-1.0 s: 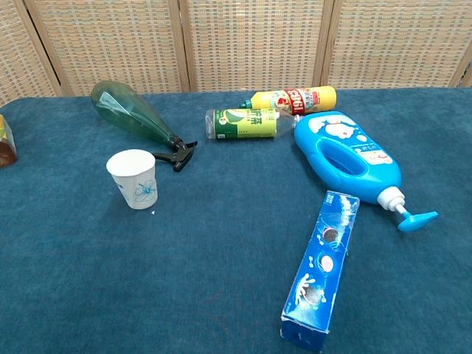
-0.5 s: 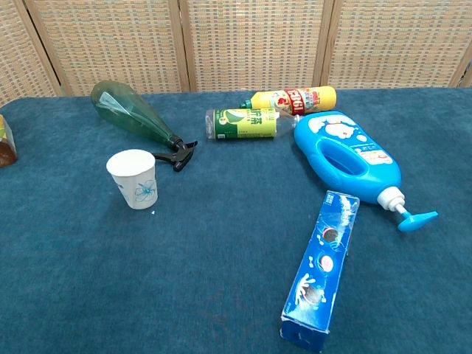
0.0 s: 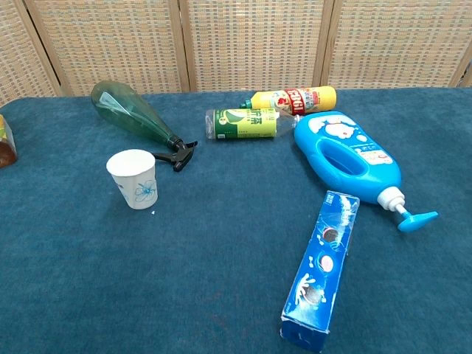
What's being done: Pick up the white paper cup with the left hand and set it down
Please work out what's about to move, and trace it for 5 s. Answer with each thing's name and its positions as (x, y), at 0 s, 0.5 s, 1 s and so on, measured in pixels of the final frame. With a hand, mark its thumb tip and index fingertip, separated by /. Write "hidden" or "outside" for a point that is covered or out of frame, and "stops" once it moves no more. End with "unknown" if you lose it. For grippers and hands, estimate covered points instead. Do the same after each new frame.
white paper cup with flower print: (133, 178) (133, 178) (133, 178) (133, 178) (136, 176) (141, 173) (123, 187) (103, 193) (101, 197) (99, 207) (98, 214)
left robot hand: outside (12, 160)/(46, 69) (83, 178)/(118, 112) (120, 192)/(150, 145) (130, 188)/(151, 155) (136, 181)/(148, 151) (118, 197)/(127, 168) (96, 204)/(112, 165) (100, 197)/(117, 145) (111, 211)/(129, 175) (118, 219)/(130, 192)

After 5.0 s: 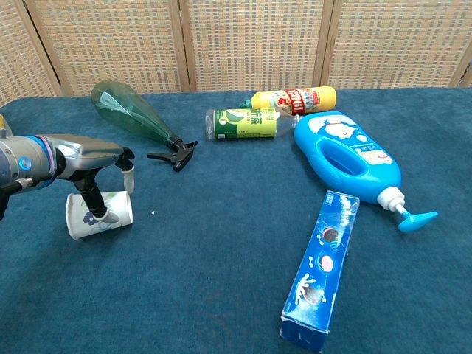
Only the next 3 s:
white paper cup with flower print: (98, 214) (102, 210) (124, 174) (138, 164) (135, 182) (126, 185) (118, 185)
left robot hand: (118, 219)/(130, 192) (122, 214)/(133, 192) (141, 175)/(150, 148) (147, 166)/(151, 133) (140, 184)/(145, 150) (116, 187)/(120, 143) (88, 176)/(85, 103)

